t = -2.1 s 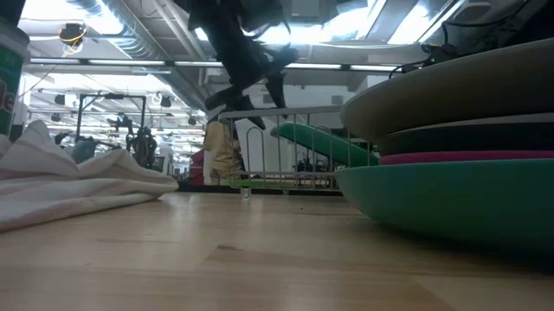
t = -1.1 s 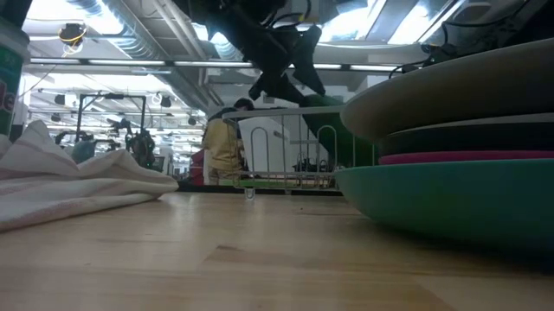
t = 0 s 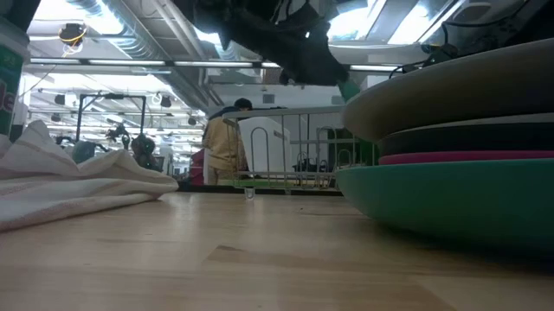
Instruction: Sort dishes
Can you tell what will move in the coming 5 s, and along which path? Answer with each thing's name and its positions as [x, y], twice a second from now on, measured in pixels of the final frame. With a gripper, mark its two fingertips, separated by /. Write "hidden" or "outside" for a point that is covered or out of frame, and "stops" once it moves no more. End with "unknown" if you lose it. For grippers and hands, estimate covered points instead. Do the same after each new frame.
wire dish rack: [329, 149] [327, 149] [326, 149] [326, 149] [326, 149] [326, 149] [323, 149] [318, 149] [313, 149] stops
robot's left gripper: [337, 84]/[347, 79] [342, 89]/[352, 86] [349, 85]/[357, 84] [349, 84]/[357, 84] [351, 82]/[358, 84] [351, 82]/[358, 84] [352, 82]/[358, 84] [352, 81]/[358, 84] [348, 87]/[355, 87] stops
robot's right gripper: [384, 121]/[386, 127] [383, 113]/[385, 120] [395, 101]/[398, 107] [444, 121]/[451, 124] [447, 136]/[455, 139] [434, 137]/[442, 140] [413, 141]/[420, 144] [396, 145]/[402, 149] stops

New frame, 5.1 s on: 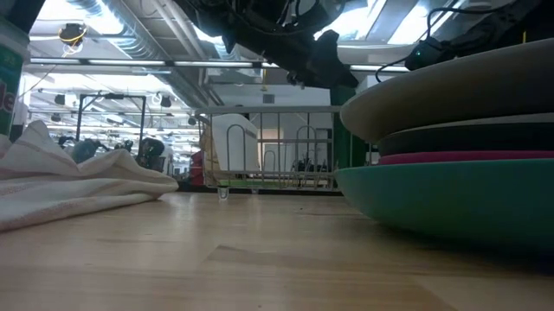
robot's left gripper: [345, 87]/[355, 85] [342, 93]/[352, 91] [341, 97]/[351, 95] [342, 96]/[353, 93] [336, 104]/[347, 100] [327, 104]/[337, 100] [311, 92]/[319, 85] [317, 63]/[307, 57] [350, 57]/[328, 64] [377, 95]/[349, 118] [372, 115]/[345, 138]
robot's right gripper: [393, 146]/[399, 149] [393, 146]/[399, 149] [393, 146]/[399, 149] [393, 146]/[399, 149] [393, 146]/[399, 149] [393, 146]/[400, 150] [393, 146]/[400, 150] [400, 132]/[406, 135] [410, 102]/[415, 109] [433, 101]/[438, 108] [439, 106]/[444, 112]

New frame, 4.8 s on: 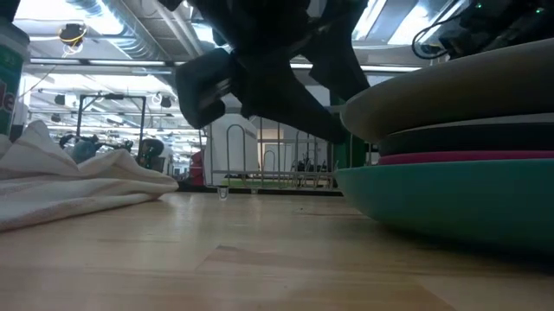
gray plate: [472, 97] [465, 92] [461, 65] [467, 30] [463, 4] [401, 17] [384, 50] [377, 72] [378, 77] [377, 84] [376, 93]
robot's left gripper: [372, 114]/[343, 138] [362, 122]/[356, 127] [397, 66]/[397, 67] outside outside outside outside outside [371, 4]/[371, 4] [374, 15]/[374, 15] [372, 25]/[372, 25]
robot's right gripper: [439, 105]/[444, 112] [439, 106]/[445, 113] [436, 104]/[441, 111] [430, 68]/[434, 75] [445, 49]/[448, 56] [452, 50]/[456, 56] stops

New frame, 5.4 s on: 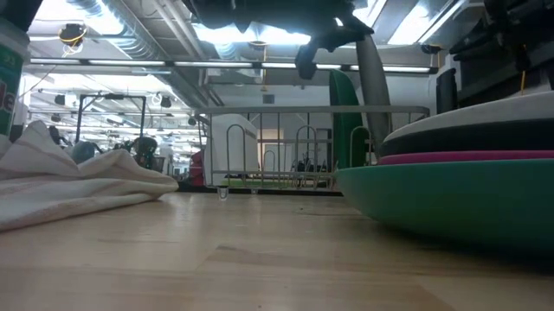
gray plate: [375, 99] [373, 103] [373, 104] [378, 112] [397, 118] stops
white plate: [489, 125] [489, 125] [489, 125] [489, 125] [489, 125] [489, 125] [489, 125] [489, 125] [489, 125] [485, 133] [481, 141]
robot's left gripper: [370, 33]/[371, 33] [369, 37]/[369, 37] [368, 38]/[369, 35] [365, 41]/[369, 34] [368, 34]/[374, 23] outside [420, 5]/outside [391, 43]/[380, 29] [423, 72]/[414, 67] [431, 122]/[422, 122] [431, 141]/[422, 144]
robot's right gripper: [453, 53]/[457, 59] [453, 53]/[457, 59] [453, 53]/[457, 59] [453, 53]/[457, 59] [457, 64]/[461, 69] [464, 77]/[468, 82] [474, 86]/[478, 92] [478, 87]/[483, 94] [481, 92]/[487, 99] stops

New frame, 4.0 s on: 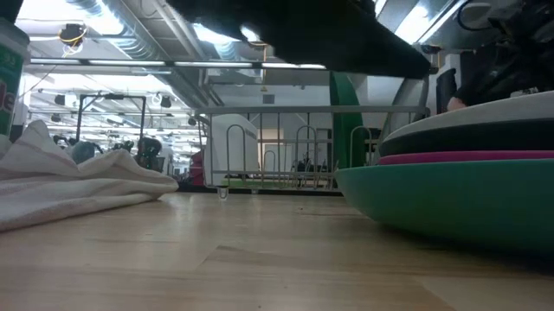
white plate: [489, 125] [485, 133] [481, 141] [476, 148] [469, 150] [461, 151] [461, 153] [459, 155] stops
black plate: [486, 149] [483, 151] [479, 154] [475, 157] [468, 159] [461, 162] [461, 166] [459, 168] stops
pink plate: [485, 168] [481, 169] [478, 170] [474, 171] [466, 172] [459, 174] [457, 177] [456, 179] [456, 179] [456, 179] hidden
teal plate: [472, 202] [472, 202] [472, 202] [471, 202] [466, 202] [461, 202] [459, 200] stops
robot's left gripper: [423, 72]/[414, 67] [431, 122]/[422, 122] [431, 141]/[422, 144] [421, 150]/[418, 151] [420, 149]/[420, 149] [419, 150]/[418, 150] [414, 155]/[414, 155] stops
robot's right gripper: [481, 92]/[487, 99] [482, 94]/[488, 101] [482, 95]/[488, 101] [481, 93]/[487, 100] [486, 70]/[490, 81] [499, 79]/[505, 89] [458, 23]/[459, 35] outside/[429, 7] outside [455, 48]/[458, 60] [476, 137]/[484, 142]

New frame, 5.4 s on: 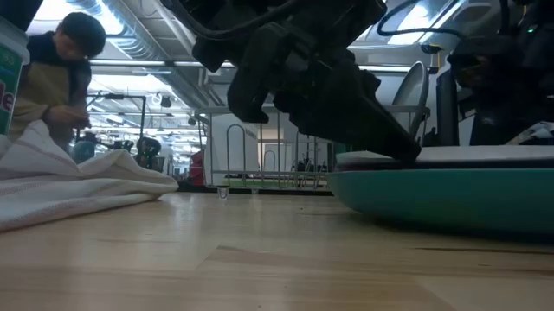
white plate: [454, 161] [450, 151] [454, 153] [454, 152] [454, 152] [458, 144] [461, 99] [463, 60] [458, 60] [447, 69] [412, 44]
robot's left gripper: [410, 156]/[410, 157] [399, 169]/[398, 169] [399, 169]/[398, 169] [398, 169]/[398, 169] [398, 169]/[398, 169] [417, 151]/[417, 151] [458, 67]/[454, 69] [453, 67]/[450, 76] [450, 66]/[448, 72] [455, 54]/[454, 55] outside
robot's right gripper: [475, 148]/[482, 153] [472, 127]/[480, 134] [485, 130]/[492, 136] [474, 116]/[480, 124] [479, 139]/[485, 145] [497, 143]/[499, 145] [490, 107]/[490, 108] [496, 86]/[497, 87] [503, 73]/[505, 77] [500, 66]/[502, 72] [457, 17]/[457, 23]

